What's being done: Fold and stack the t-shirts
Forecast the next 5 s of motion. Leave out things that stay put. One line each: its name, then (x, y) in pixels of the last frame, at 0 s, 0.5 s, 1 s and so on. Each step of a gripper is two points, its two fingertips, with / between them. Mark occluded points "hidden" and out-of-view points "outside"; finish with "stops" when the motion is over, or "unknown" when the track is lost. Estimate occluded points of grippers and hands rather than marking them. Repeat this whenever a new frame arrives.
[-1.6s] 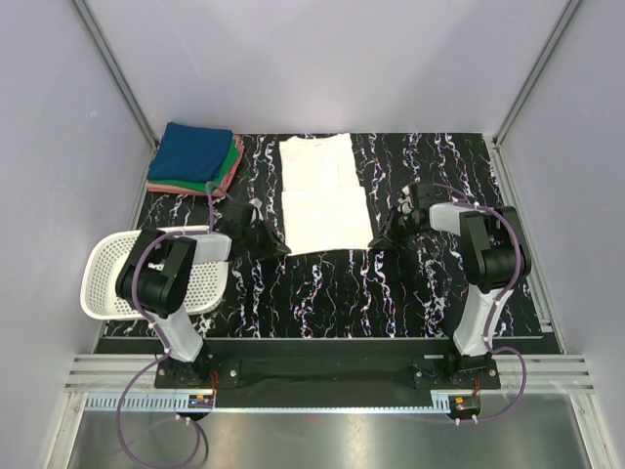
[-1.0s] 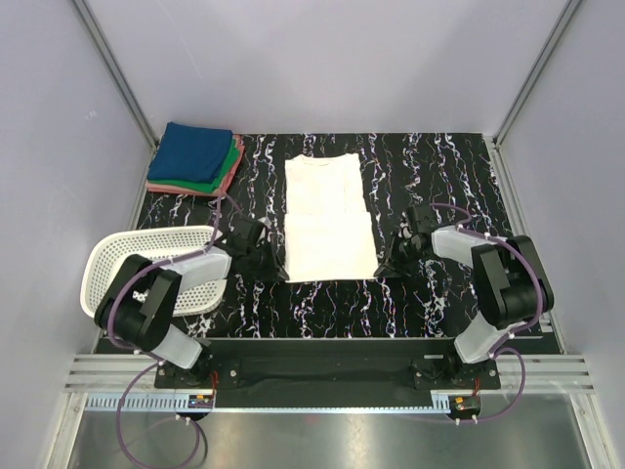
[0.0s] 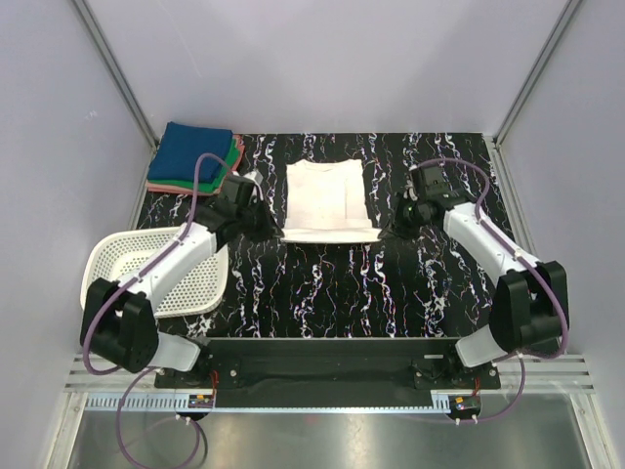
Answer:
white t-shirt: (328, 204) (326, 197) (324, 190) (323, 180) (323, 177) (323, 177) (323, 177) (325, 183) (331, 214) stops
robot's left gripper: (282, 234)/(282, 234) (280, 183)/(280, 183) (280, 166)/(280, 166) (284, 142)/(285, 141) (275, 153)/(285, 148) (282, 192)/(295, 188) (281, 195)/(293, 192) (289, 201)/(290, 201) (282, 242)/(290, 239) (300, 215)/(307, 212) (293, 220)/(301, 217)
robot's right gripper: (381, 236)/(381, 236) (374, 187)/(374, 187) (368, 167)/(368, 167) (364, 151)/(365, 151) (356, 160)/(373, 166) (355, 190)/(370, 194) (356, 198)/(365, 201) (360, 208)/(360, 208) (373, 245)/(381, 248) (341, 224)/(341, 224) (319, 235)/(319, 235)

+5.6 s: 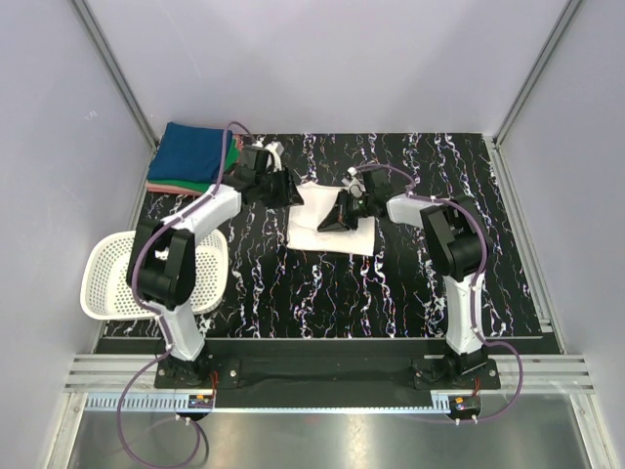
robot's left gripper: (293, 205)/(303, 202) (297, 235)/(307, 234) (285, 230)/(299, 227) (273, 224)/(288, 221) (280, 221)/(295, 217) (284, 220)/(296, 216) (295, 220)/(295, 220) (296, 225)/(310, 220) (294, 222)/(309, 216) (303, 220)/(315, 215) (308, 213)/(308, 213)
robot's right gripper: (320, 231)/(320, 231) (330, 243)/(330, 243) (354, 209)/(354, 209) (362, 207)/(362, 207) (369, 197)/(369, 197) (375, 179)/(375, 179) (374, 185)/(375, 185) (375, 186)/(375, 186) (372, 189)/(372, 190) (373, 192)/(373, 193) (372, 196)/(372, 197)

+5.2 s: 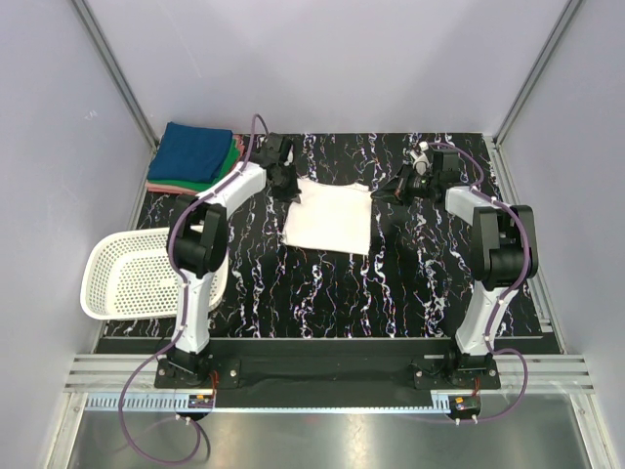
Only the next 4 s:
white t-shirt: (329, 216) (296, 204) (262, 190) (234, 178) (207, 165) (183, 154) stops
robot's left gripper: (298, 201)/(298, 201) (273, 187)/(273, 187) (234, 159)/(234, 159) (200, 127)/(200, 127) (150, 115)/(153, 115) (164, 129)/(188, 130) (245, 126)/(275, 133) (269, 203)/(292, 213) (262, 203)/(286, 216)
robot's right gripper: (372, 197)/(372, 197) (372, 195)/(372, 195) (372, 192)/(372, 192) (373, 192)/(373, 192) (373, 198)/(373, 198) (373, 201)/(374, 201) (376, 166)/(393, 178) (389, 195)/(408, 201) (397, 199)/(417, 203)

